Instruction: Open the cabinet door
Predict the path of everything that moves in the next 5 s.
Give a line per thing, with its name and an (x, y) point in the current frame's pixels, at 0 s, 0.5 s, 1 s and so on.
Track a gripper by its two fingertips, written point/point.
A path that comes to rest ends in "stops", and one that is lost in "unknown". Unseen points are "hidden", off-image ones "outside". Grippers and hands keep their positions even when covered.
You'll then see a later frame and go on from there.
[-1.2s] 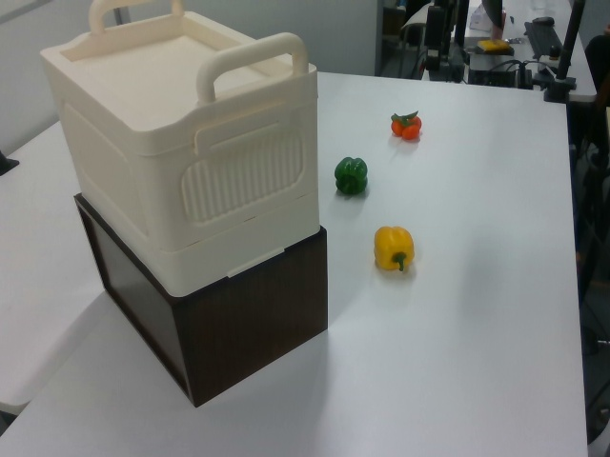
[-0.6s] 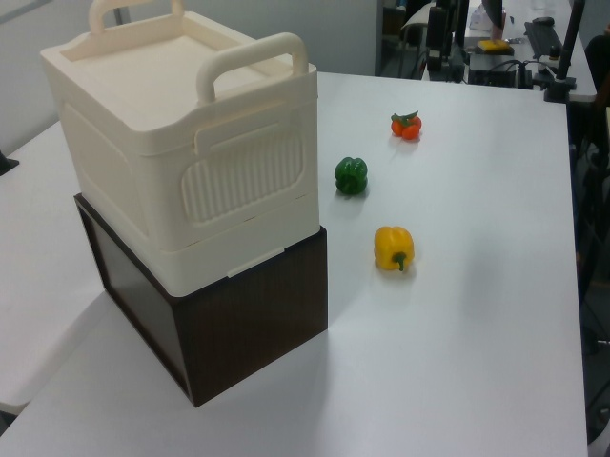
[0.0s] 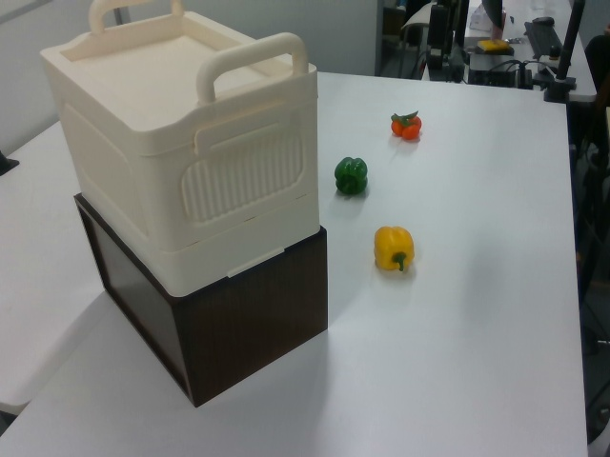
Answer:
cream plastic cabinet door: hidden hidden hidden hidden hidden hidden hidden hidden (286, 109) (295, 97) (295, 89)
black two-finger gripper: (435, 67)/(433, 58) (439, 70)/(430, 61) (422, 80)/(403, 69) (377, 108)/(361, 97) (337, 129)/(326, 119) (316, 137)/(307, 127) (310, 137)/(303, 128) (320, 135)/(313, 125) (347, 117)/(341, 110) (365, 98)/(359, 91) (374, 81)/(368, 73)

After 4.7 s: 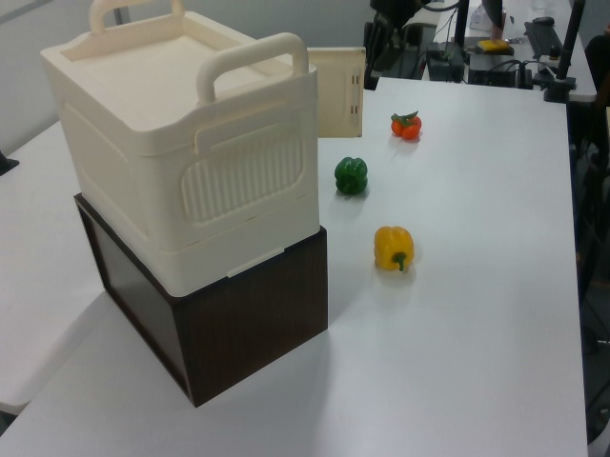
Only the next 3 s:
cream plastic cabinet door: (297, 92) (294, 85) (291, 82) (289, 80) (281, 75) (268, 70) (267, 69)
black two-finger gripper: (370, 89)/(364, 83) (377, 73)/(372, 63) (367, 66)/(360, 49) (346, 61)/(350, 39) (340, 50)/(343, 31) (353, 50)/(357, 31) (424, 47)/(422, 29)

